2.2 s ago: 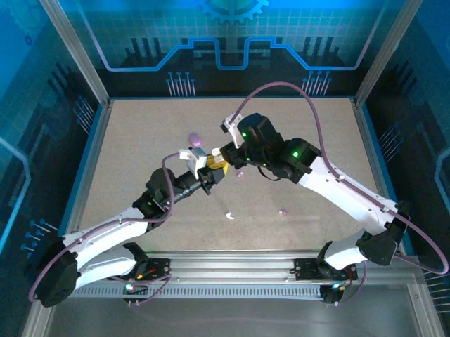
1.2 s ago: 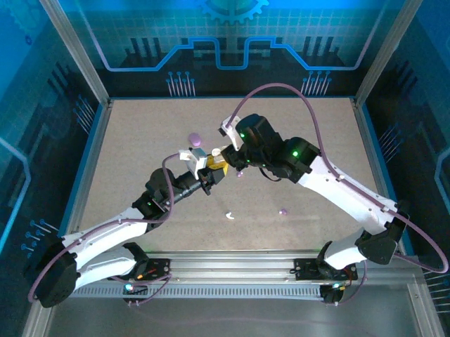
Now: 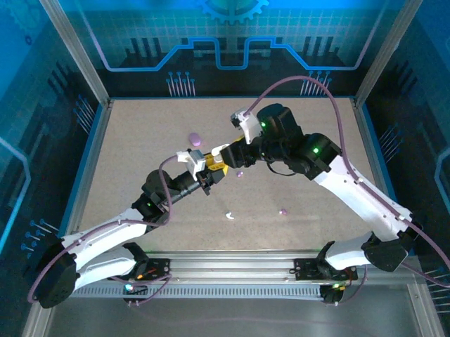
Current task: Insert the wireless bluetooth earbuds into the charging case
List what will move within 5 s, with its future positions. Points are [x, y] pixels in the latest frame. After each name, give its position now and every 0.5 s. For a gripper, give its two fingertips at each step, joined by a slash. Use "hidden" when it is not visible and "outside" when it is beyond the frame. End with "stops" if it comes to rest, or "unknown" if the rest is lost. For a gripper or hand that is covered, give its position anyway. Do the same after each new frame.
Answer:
white charging case: [221, 153] [217, 154] [200, 154] [191, 153] [191, 153] [193, 153] [197, 152] stops
white earbud: hidden [223, 156] [206, 154] [197, 154] [198, 154] [200, 153] [204, 153] stops
white earbud: [229, 216] [229, 216] [229, 216] [229, 216] [229, 216] [229, 216] [235, 212] [242, 207] stops
robot's left gripper: [224, 157]/[227, 161] [219, 157]/[222, 162] [202, 157]/[206, 161] [193, 155]/[198, 160] [194, 155]/[198, 160] [196, 155]/[201, 160] [200, 155]/[204, 159] stops
robot's right gripper: [222, 153]/[234, 145] [251, 143]/[262, 140] [243, 183]/[254, 180] [227, 211]/[236, 206] [223, 215]/[232, 209] [226, 218]/[232, 213] [232, 211]/[238, 208] [238, 207]/[246, 205] [237, 210]/[246, 207] [236, 203]/[246, 199] [236, 205]/[245, 202]

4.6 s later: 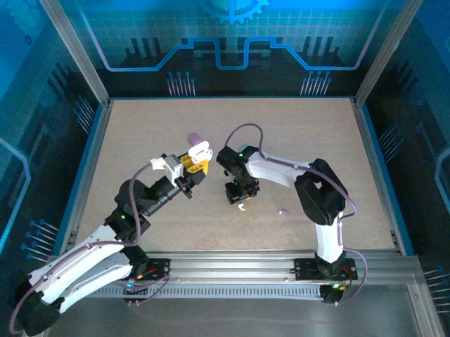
white charging case: [200, 152] [200, 152] [202, 152] [203, 152] [206, 152] [222, 153] [236, 153] [236, 150] stops
robot's left gripper: [203, 155]/[207, 159] [203, 155]/[207, 159] [203, 155]/[207, 159] [203, 155]/[207, 159] [206, 155]/[210, 159] [221, 153]/[225, 157] [236, 156]/[240, 160] [236, 153]/[241, 156] stops
robot's right gripper: [236, 202]/[245, 198] [236, 206]/[244, 202] [236, 207]/[243, 203] [238, 207]/[244, 204] [240, 193]/[245, 191] [245, 151]/[252, 149] [239, 143]/[245, 142] [234, 146]/[240, 145] [230, 147]/[236, 146] stops

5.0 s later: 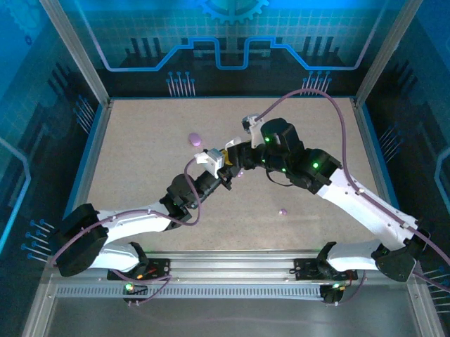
white charging case: [236, 148] [239, 155] [243, 162] [244, 165] [244, 166] [244, 167] [243, 167] [244, 160] [263, 165] [270, 170] [269, 171]
robot's left gripper: [236, 150]/[240, 153] [238, 153]/[242, 156] [244, 164]/[247, 169] [245, 169]/[248, 174] [245, 169]/[248, 174] [244, 168]/[247, 173] [243, 167]/[246, 171] [239, 160]/[243, 164] [264, 167]/[268, 168] [271, 172]/[275, 172] [264, 172]/[270, 170]
robot's right gripper: [229, 150]/[238, 147] [235, 144]/[246, 140] [251, 140]/[264, 140] [241, 153]/[253, 152] [242, 154]/[252, 153] [243, 156]/[253, 154] [244, 157]/[255, 156] [277, 152]/[291, 154] [285, 156]/[297, 160] [287, 160]/[298, 166] [289, 162]/[299, 168]

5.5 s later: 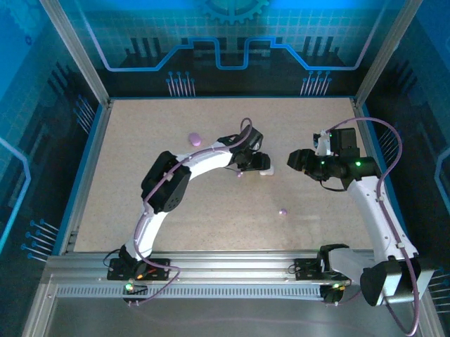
purple charging case: [195, 139] [195, 139] [195, 139] [195, 140] [196, 141] [208, 151] [220, 161] [229, 168] [230, 168] [231, 168] [233, 163]
robot's left gripper: [254, 167]/[266, 166] [204, 141]/[220, 138] [182, 144]/[198, 139] [186, 145]/[199, 138] [190, 144]/[198, 140] [197, 157]/[205, 156] [224, 162]/[229, 169] [228, 167]/[232, 177] [229, 166]/[232, 176] [230, 166]/[233, 176] [229, 160]/[235, 177]
robot's right gripper: [289, 161]/[299, 167] [281, 164]/[292, 170] [267, 168]/[278, 174] [262, 168]/[273, 173] [262, 168]/[274, 172] [264, 167]/[275, 172] [268, 161]/[277, 166] [249, 154]/[256, 157] [234, 162]/[241, 164] [231, 166]/[237, 168] [231, 165]/[234, 166]

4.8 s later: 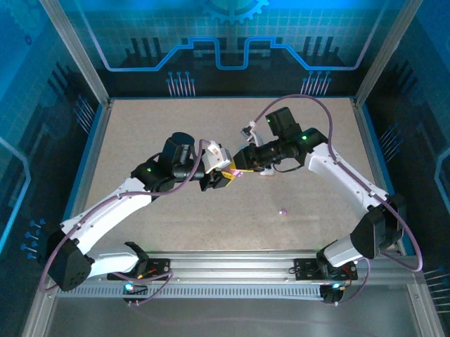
purple charging case: [231, 168] [234, 157] [233, 149] [233, 147] [233, 149] [234, 152] [233, 152] [232, 147] stops
robot's left gripper: [230, 166]/[233, 176] [223, 159]/[231, 177] [227, 143]/[235, 160] [228, 143]/[234, 154] [230, 146]/[234, 154] [231, 151]/[234, 159] [230, 146]/[235, 160] [231, 141]/[237, 155] stops
robot's right gripper: [231, 168]/[235, 168] [237, 154]/[239, 156] [237, 143]/[238, 146] [237, 144]/[237, 147] [238, 147]/[241, 151] [240, 153]/[242, 156] [239, 152]/[240, 154] [238, 145]/[238, 148] stops

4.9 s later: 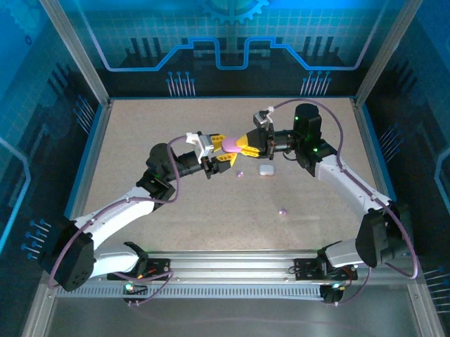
purple charging case: [232, 145] [231, 145] [235, 149] [240, 154] [242, 156] [242, 157] [242, 158] stops
robot's left gripper: [231, 141]/[236, 153] [232, 142]/[237, 153] [234, 146]/[238, 155] [241, 154]/[244, 162] [243, 156]/[245, 164] [243, 158]/[245, 165] [244, 161]/[246, 169] stops
robot's right gripper: [238, 145]/[238, 148] [238, 145]/[238, 148] [243, 138]/[247, 143] [253, 158]/[262, 150] [249, 163]/[258, 155] [250, 158]/[259, 151] [249, 151]/[259, 144] [250, 148]/[260, 143] [249, 157]/[257, 145] [249, 169]/[254, 152] [249, 167]/[254, 152]

